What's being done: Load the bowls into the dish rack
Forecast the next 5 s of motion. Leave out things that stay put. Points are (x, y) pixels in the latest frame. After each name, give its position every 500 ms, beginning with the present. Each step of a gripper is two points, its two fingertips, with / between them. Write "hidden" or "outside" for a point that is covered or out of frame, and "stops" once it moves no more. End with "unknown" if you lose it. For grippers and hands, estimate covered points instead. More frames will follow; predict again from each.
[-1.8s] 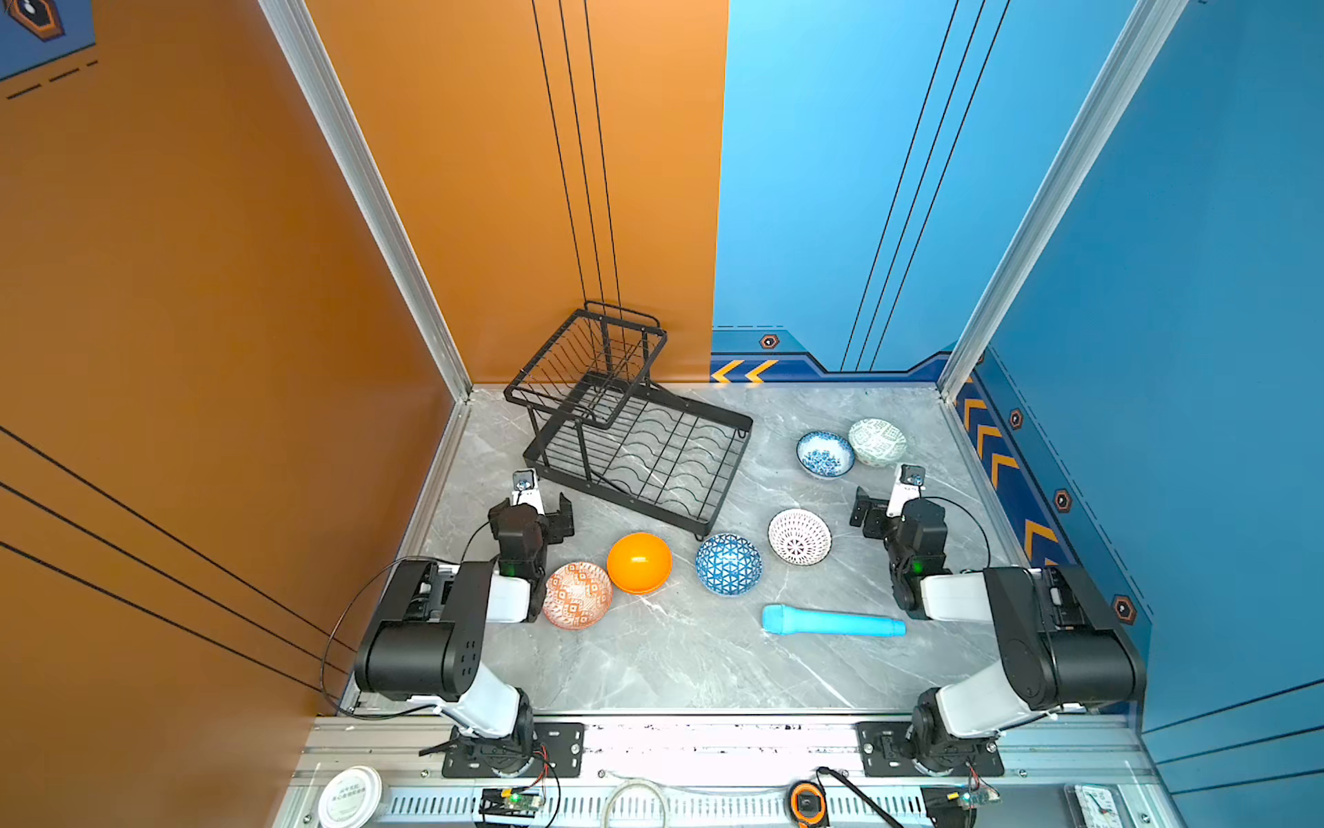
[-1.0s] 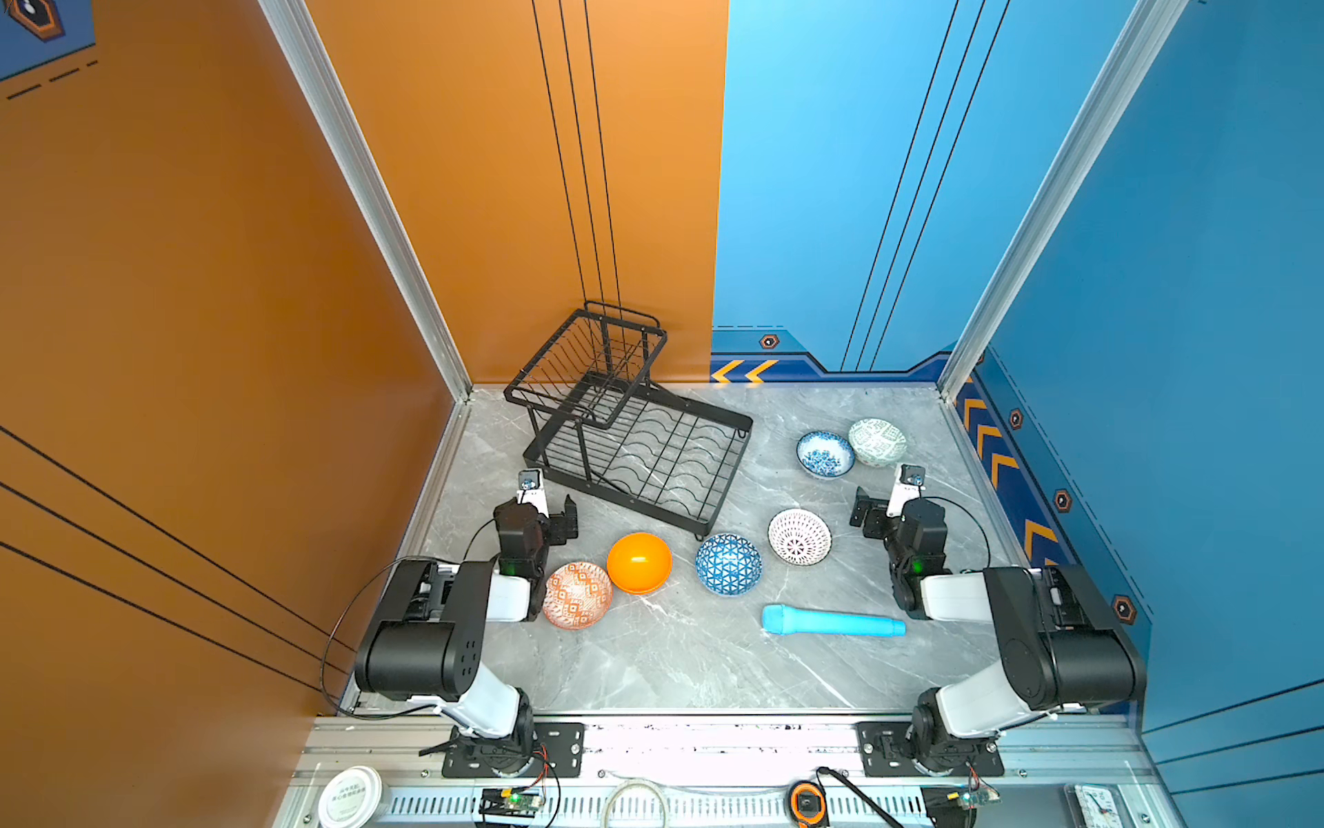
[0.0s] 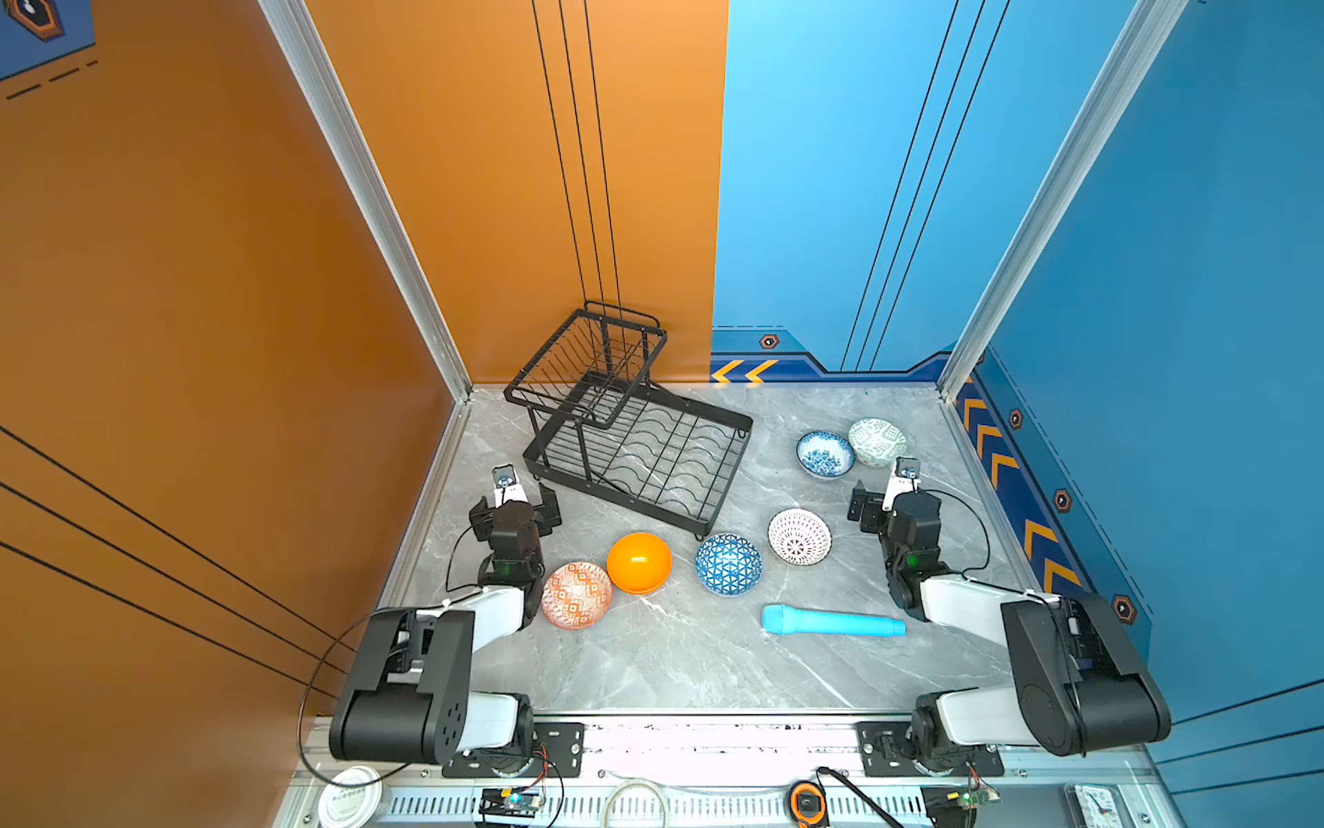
black wire dish rack: (627, 422) (627, 422) (627, 422) (627, 422) (627, 422) (627, 422) (618, 424) (609, 425) (599, 425) (589, 424) (584, 426)
robot's left gripper: (488, 499)/(540, 487) (466, 508)/(518, 483) (510, 509)/(560, 484) (576, 512)/(626, 500) (583, 512)/(632, 499) (585, 514)/(633, 500) (586, 517)/(633, 500) (586, 522)/(633, 504) (582, 524)/(629, 506) stops
robot's right gripper: (859, 484)/(913, 491) (886, 461)/(941, 478) (825, 447)/(877, 460) (731, 457)/(777, 463) (715, 472)/(747, 478) (714, 479)/(735, 482) (718, 480)/(733, 482) (714, 476)/(726, 476) (705, 470)/(715, 469) (697, 461)/(703, 461) (695, 455)/(699, 455)

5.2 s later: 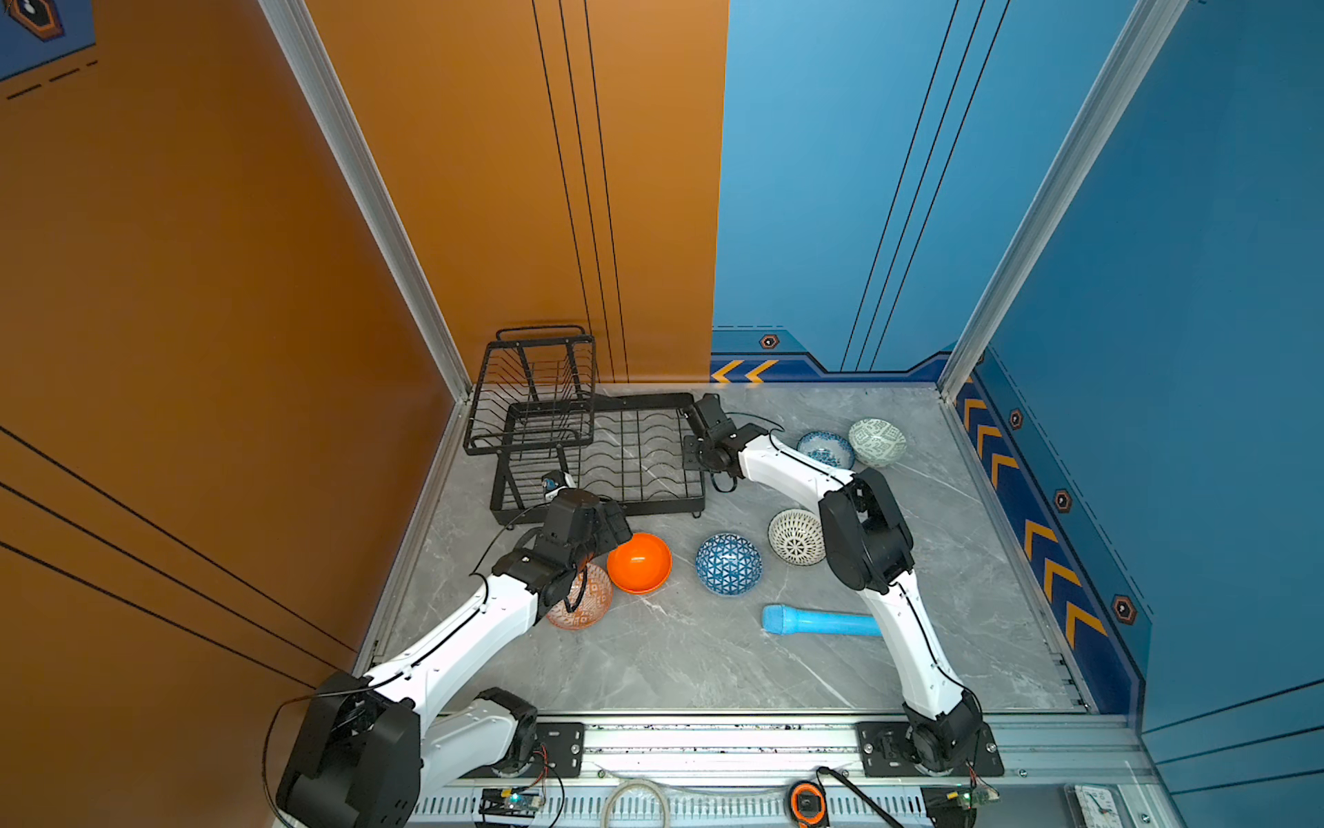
robot's left gripper: (576, 532)/(622, 512) (576, 533)/(622, 512) (576, 533)/(622, 513) (576, 534)/(622, 514) (573, 541)/(620, 520) (571, 541)/(619, 522) (551, 550)/(595, 523) (525, 580)/(564, 547) (539, 602)/(566, 576) (551, 600)/(564, 587) (559, 593)/(565, 586)
robot's right gripper: (697, 454)/(700, 454) (699, 454)/(702, 455) (707, 454)/(710, 454) (706, 453)/(710, 453) (699, 451)/(711, 454) (694, 439)/(716, 445) (693, 452)/(740, 454) (683, 475)/(732, 467) (689, 477)/(737, 470) (700, 473)/(748, 469) (707, 472)/(755, 471)

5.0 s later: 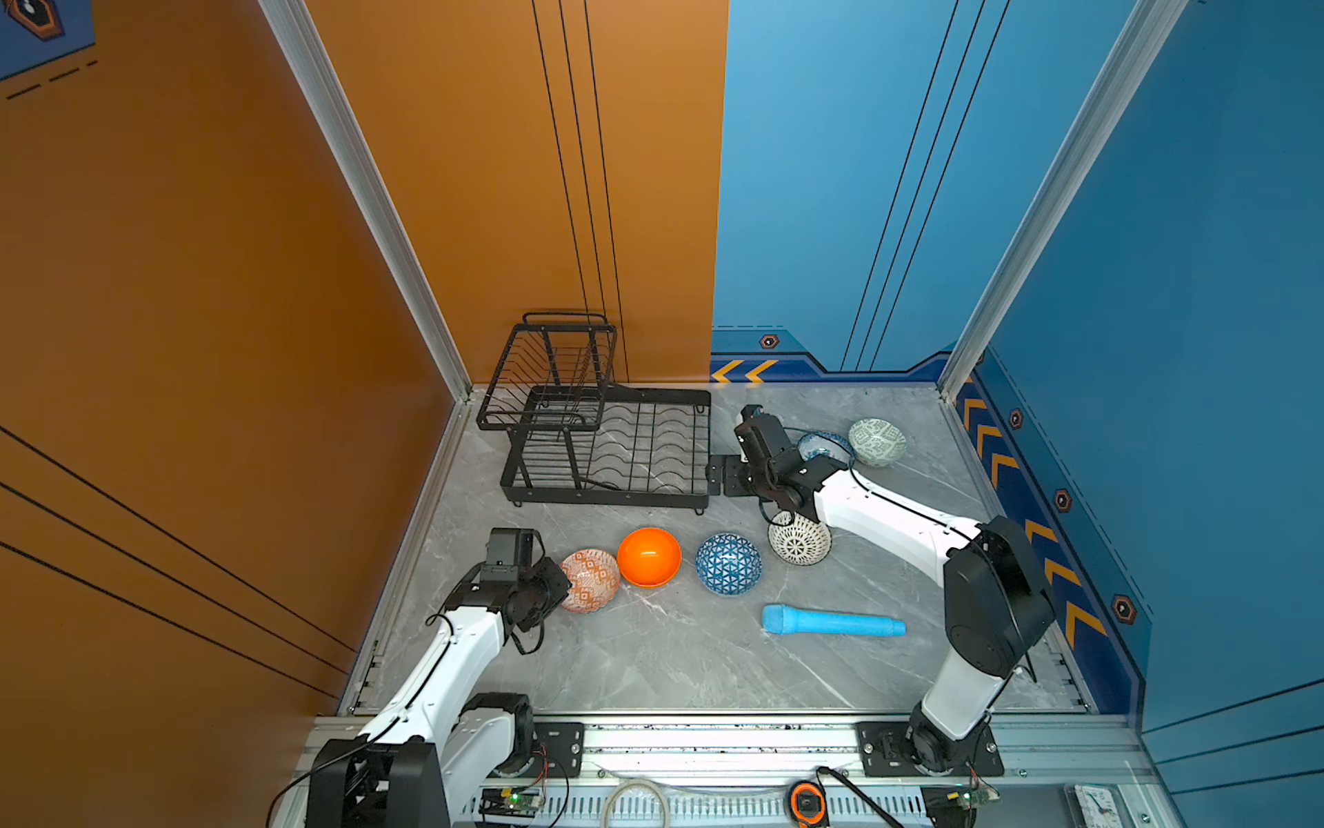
red patterned bowl: (587, 580) (584, 568) (585, 554) (635, 510) (703, 431) (714, 402) (724, 373) stops
robot's left gripper: (559, 593)/(565, 586) (558, 588)/(561, 585) (559, 577)/(562, 574) (606, 524)/(609, 523) (672, 434)/(675, 434) (688, 380)/(691, 380) (689, 373)/(692, 373) (696, 381)/(700, 381) (691, 387)/(694, 387) (682, 396)/(711, 395) (637, 403)/(699, 404)
robot's right gripper: (707, 472)/(755, 471) (704, 471)/(751, 472) (701, 469)/(748, 473) (721, 443)/(766, 454) (769, 396)/(811, 416) (783, 341)/(815, 374) (736, 335)/(753, 370) (725, 338)/(735, 364) (711, 358)/(711, 360) (723, 360)/(723, 362) (727, 361)/(728, 363)

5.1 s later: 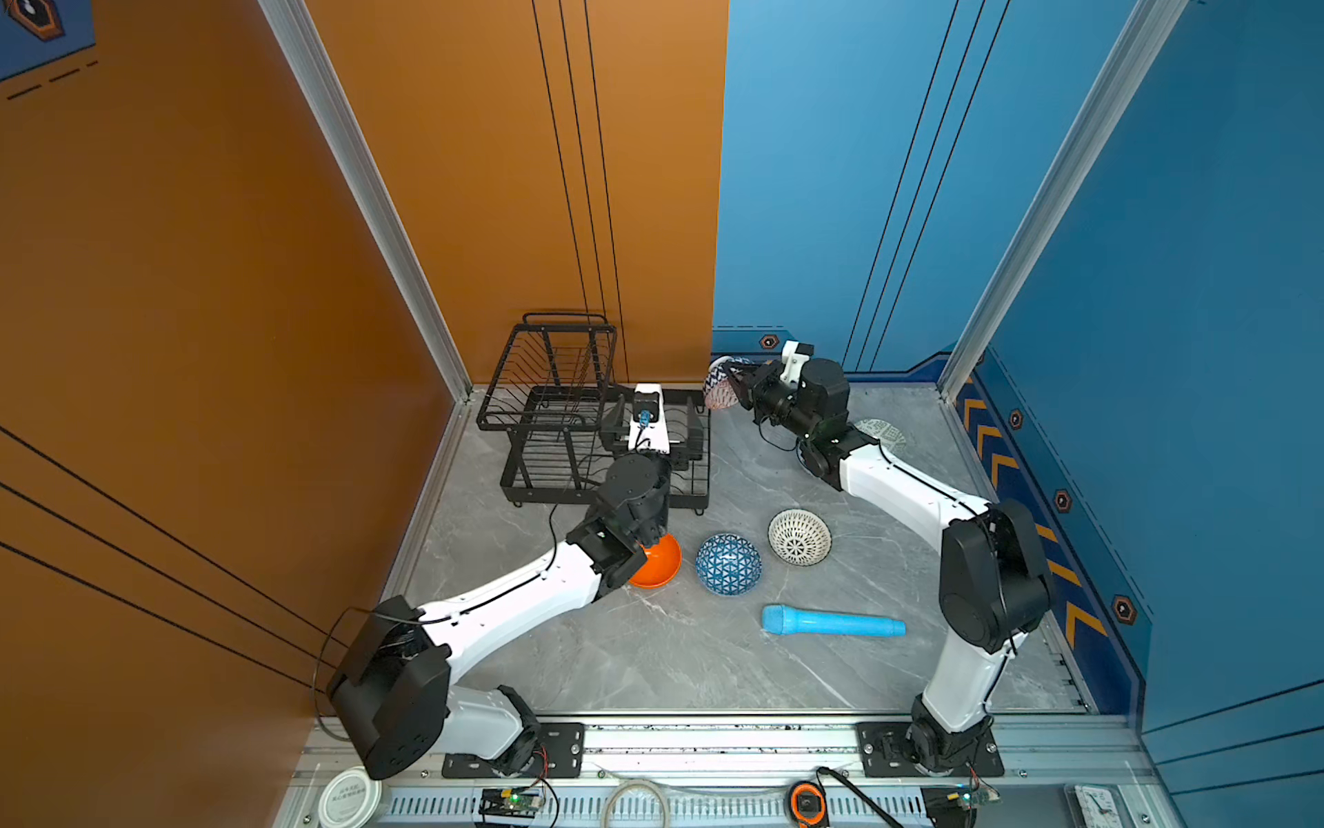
red patterned bowl: (722, 383) (696, 392) (671, 401) (645, 410) (640, 404) (645, 408) (653, 411) (657, 407) (645, 403) (631, 401) (616, 405)
robot's left gripper: (626, 398)/(688, 400) (508, 394)/(567, 376) (470, 420)/(517, 389) (450, 424)/(493, 389) (470, 412)/(509, 382) (482, 404)/(521, 376) (495, 400)/(536, 373) (526, 401)/(567, 377) (509, 406)/(550, 380) (515, 408)/(553, 384) (537, 411)/(575, 390)
robot's right gripper: (724, 365)/(724, 367) (692, 387)/(692, 389) (655, 397)/(655, 399) (640, 398)/(640, 400) (641, 391)/(641, 392) (646, 394)/(647, 395) (652, 403)/(653, 404) (655, 394)/(656, 396) (630, 398)/(631, 399) (619, 388)/(619, 389) (603, 401)/(604, 402)

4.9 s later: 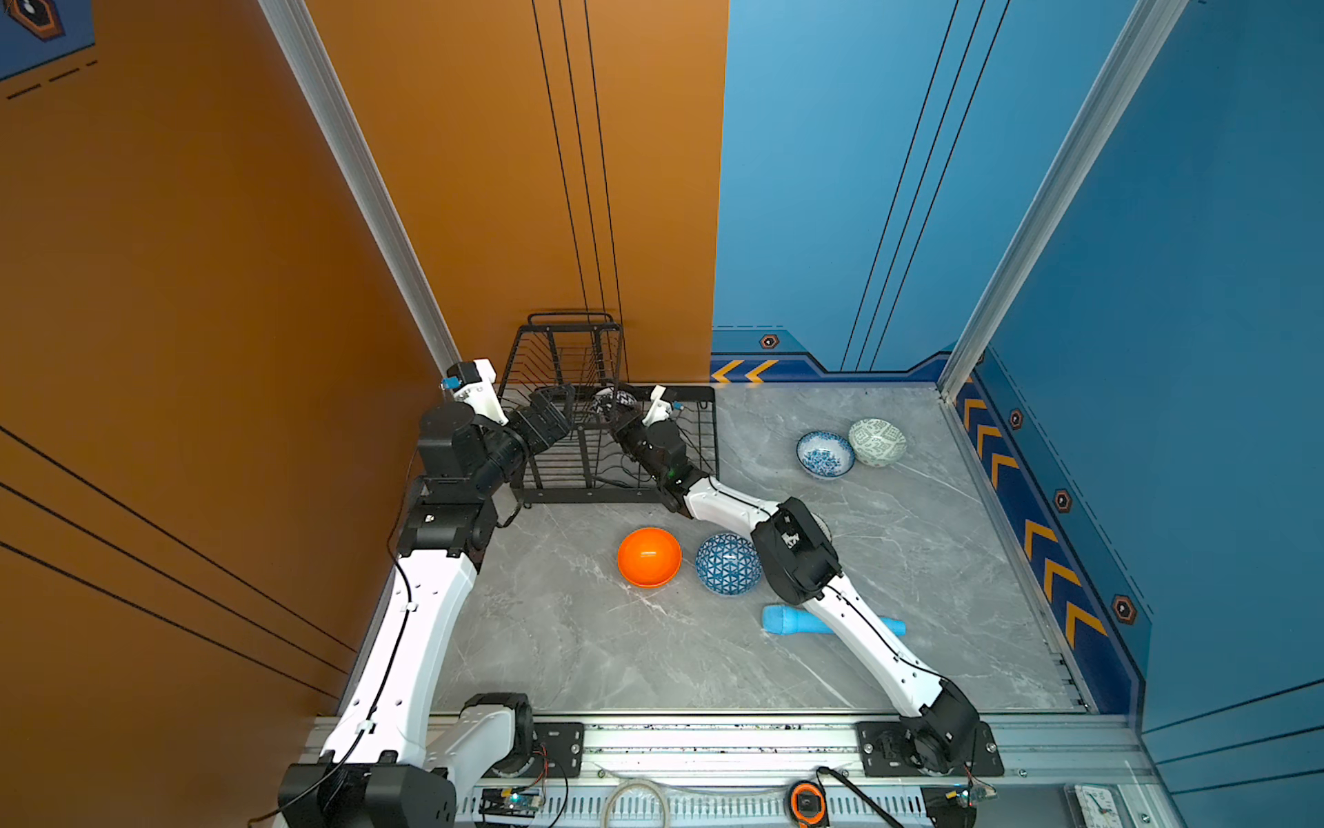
red patterned bowl: (614, 406) (623, 402) (627, 402) (629, 402) (628, 402) (639, 402) (642, 404) (644, 406) (647, 407) stops
robot's left gripper: (533, 409)/(571, 388) (551, 416)/(590, 399) (559, 421)/(600, 406) (532, 418)/(578, 400) (474, 427)/(515, 396) (489, 429)/(524, 399) (503, 439)/(535, 411) (518, 440)/(547, 415) (521, 460)/(548, 437) (528, 487)/(553, 468) (525, 481)/(550, 465)
robot's right gripper: (604, 399)/(605, 400) (608, 397)/(609, 398) (614, 395)/(614, 396) (615, 394)/(615, 395) (615, 394)/(615, 395) (629, 387)/(630, 388) (634, 389)/(634, 390) (635, 391)/(636, 392) (640, 393)/(641, 394) stops

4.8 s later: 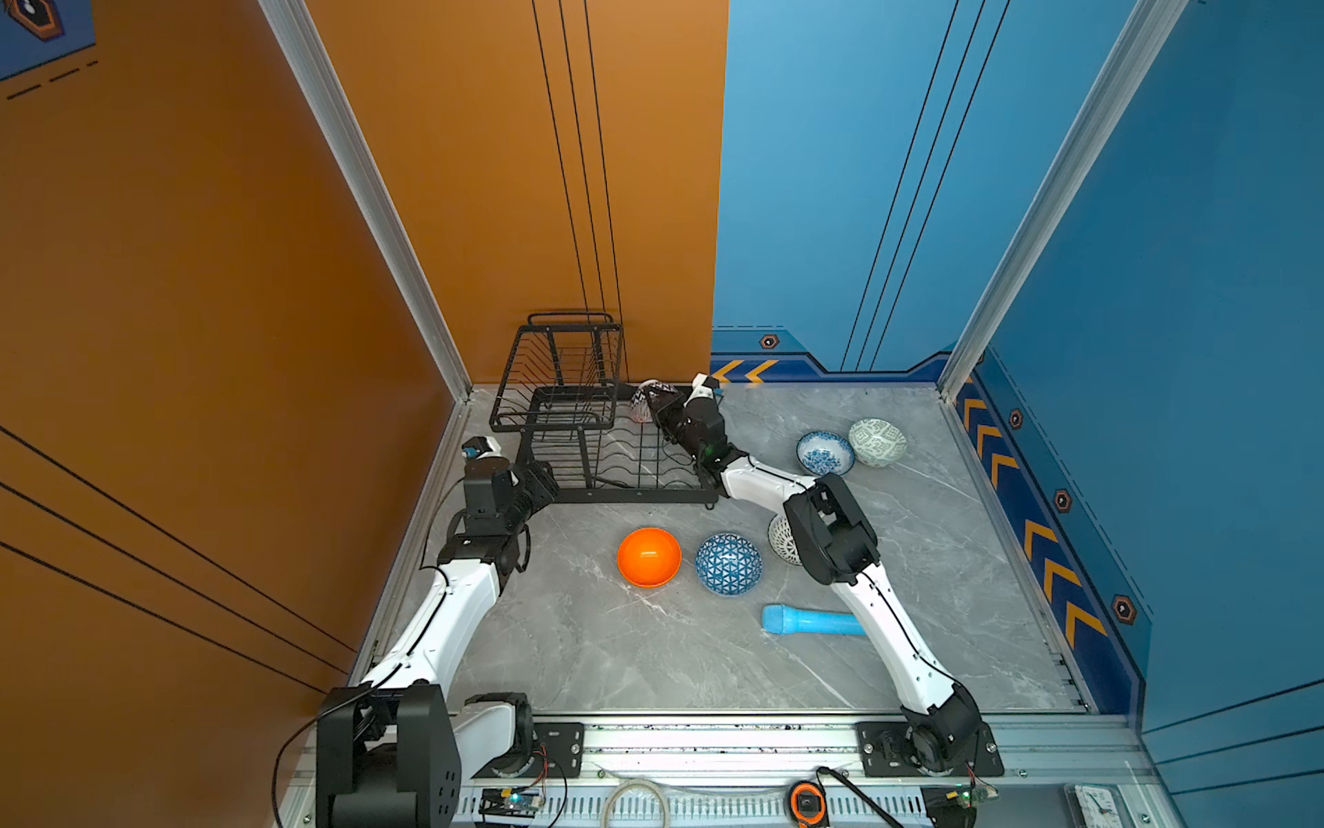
red patterned bowl: (652, 402) (658, 406) (663, 402) (669, 398) (675, 395) (681, 395) (685, 395) (687, 395) (689, 401) (677, 407) (654, 411)
robot's left gripper: (523, 482)/(549, 465) (531, 476)/(553, 464) (543, 472)/(555, 467) (550, 474)/(551, 474) (536, 471)/(539, 469) (535, 470)/(554, 463) (524, 451)/(554, 442) (530, 451)/(540, 449) (535, 466)/(544, 464) (538, 478)/(558, 471) (531, 492)/(578, 475)
robot's right gripper: (646, 388)/(647, 389) (655, 391)/(655, 392) (663, 387)/(664, 388) (669, 391)/(670, 392) (674, 383)/(674, 384) (688, 378)/(688, 380) (691, 380)/(691, 381) (692, 380)/(692, 382) (693, 386)/(693, 388) (681, 390)/(681, 392) (652, 392)/(652, 393)

